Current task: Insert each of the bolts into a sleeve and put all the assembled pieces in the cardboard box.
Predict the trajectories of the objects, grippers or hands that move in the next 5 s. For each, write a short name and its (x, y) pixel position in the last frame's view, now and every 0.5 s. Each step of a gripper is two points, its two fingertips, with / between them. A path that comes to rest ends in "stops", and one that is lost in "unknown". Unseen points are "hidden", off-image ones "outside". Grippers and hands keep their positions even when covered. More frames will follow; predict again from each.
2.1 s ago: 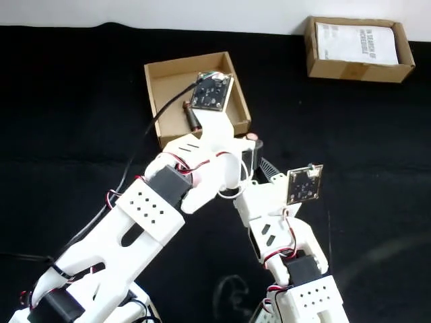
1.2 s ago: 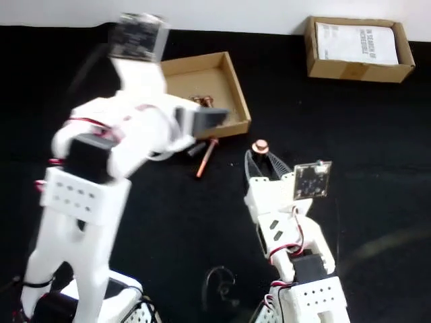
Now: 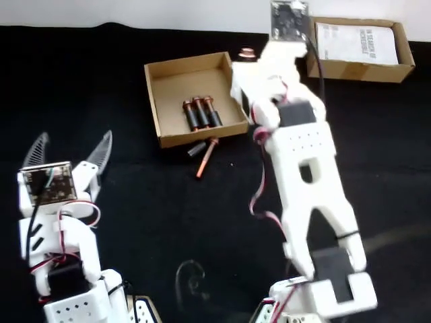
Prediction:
copper bolt: (246, 67) (229, 85) (226, 110) (226, 110) (227, 110) (228, 110) (228, 110) (228, 110) (228, 110) (228, 110) hidden
black sleeve: (246, 67) hidden (226, 113) (226, 114) (227, 114) (228, 114) (228, 114) hidden hidden (228, 114) hidden
left gripper: (46, 133)/(110, 131) (77, 161)/(129, 152) (105, 183)/(148, 167) (106, 184)/(149, 168) (107, 185)/(150, 168) (107, 185)/(150, 169) stops
right gripper: (237, 66)/(255, 66) (224, 83)/(237, 83) (219, 114)/(232, 112) (194, 122)/(216, 117) (170, 130)/(199, 121) (143, 138)/(177, 127) (158, 136)/(193, 126) (179, 147)/(210, 138) (183, 151)/(210, 140) (187, 154)/(210, 144) (197, 149)/(210, 146)

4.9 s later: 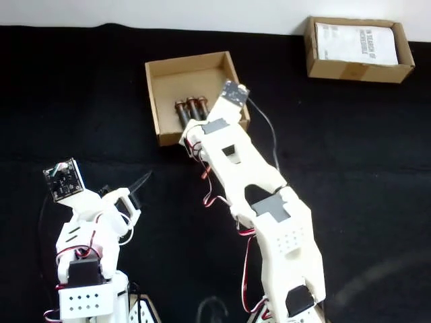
black sleeve: hidden hidden hidden hidden (410, 114) (392, 208) (343, 177) (334, 157) (336, 147) (345, 140) (359, 143)
left gripper: (108, 186)/(152, 171) (108, 186)/(152, 171) (111, 192)/(153, 177) (114, 198)/(154, 184) (117, 203)/(155, 189) (117, 204)/(156, 191) (118, 204)/(156, 192) (137, 190)/(174, 183) (160, 172)/(197, 171) (186, 157)/(221, 163) (204, 151)/(234, 163)
right gripper: (196, 151)/(209, 148) (203, 139)/(215, 139) (268, 97)/(288, 98) (333, 54)/(362, 56) (401, 109)/(423, 109) (375, 198)/(411, 203) (330, 166)/(358, 171) (324, 147)/(347, 153) (327, 137)/(349, 143) (337, 130)/(356, 137) (352, 133)/(370, 140)

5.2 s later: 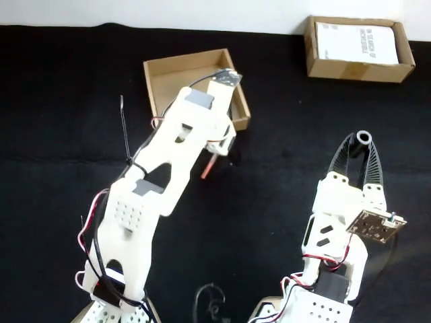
copper bolt: (213, 159) (211, 157) (231, 132) (273, 80) (262, 80) (219, 125) (176, 169) (215, 133) (258, 92) (296, 102) (304, 109)
black sleeve: (360, 143) (360, 143) (338, 139) (317, 137) (309, 138) (302, 138) (296, 138) (295, 138) (295, 138) (295, 138) hidden
left gripper: (207, 149)/(236, 162) (209, 147)/(220, 151) (229, 120)/(240, 124) (270, 65)/(285, 71) (256, 62)/(276, 70) (210, 103)/(232, 114) (164, 144)/(188, 157) (204, 110)/(226, 120) (245, 72)/(266, 82) (289, 80)/(307, 94) (300, 88)/(317, 103)
right gripper: (354, 133)/(371, 141) (354, 133)/(372, 141) (330, 130)/(349, 135) (308, 129)/(327, 133) (300, 130)/(319, 133) (293, 131)/(312, 133) (287, 131)/(306, 133) stops

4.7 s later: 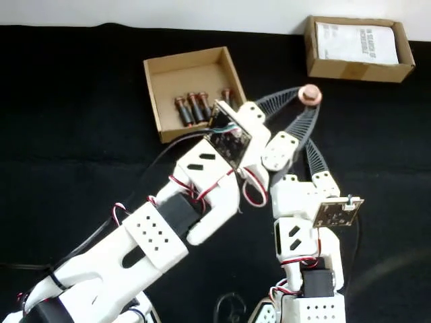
copper bolt: (305, 110) (303, 108) (301, 117) (297, 128) (293, 137) (289, 140) (277, 118) (255, 84) hidden hidden hidden
black sleeve: hidden hidden hidden (294, 138) (292, 140) (289, 142) (277, 120) (255, 85) hidden hidden hidden
left gripper: (300, 89)/(319, 104) (300, 88)/(316, 102) (297, 100)/(313, 112) (292, 115)/(311, 131) (276, 135)/(302, 158) (207, 134)/(226, 148) (133, 137)/(139, 138) (108, 149)/(113, 150) (103, 157)/(107, 157) (106, 170)/(110, 170) (109, 183)/(113, 183)
right gripper: (286, 131)/(304, 133) (286, 131)/(304, 133) (286, 132)/(304, 134) (285, 132)/(304, 134) (284, 132)/(303, 134) (279, 133)/(299, 136) (267, 113)/(287, 114) (245, 80)/(265, 80) (229, 71)/(248, 71) (219, 76)/(237, 76) (209, 81)/(226, 80)

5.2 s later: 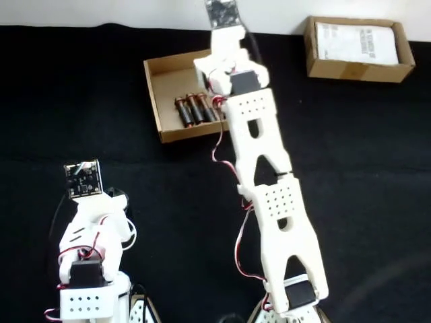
left gripper: (110, 188)/(114, 188) (110, 187)/(114, 187) (110, 186)/(114, 186) (110, 186)/(114, 186) (109, 190)/(113, 190) (107, 196)/(111, 196) (106, 207)/(110, 207) (106, 214)/(110, 214) stops
right gripper: (205, 83)/(222, 82) (240, 92)/(282, 90) (274, 100)/(342, 97) (299, 115)/(383, 112) (284, 156)/(346, 152) (275, 196)/(314, 192) (285, 222)/(303, 221) (288, 234)/(298, 234) (294, 236)/(302, 236) stops

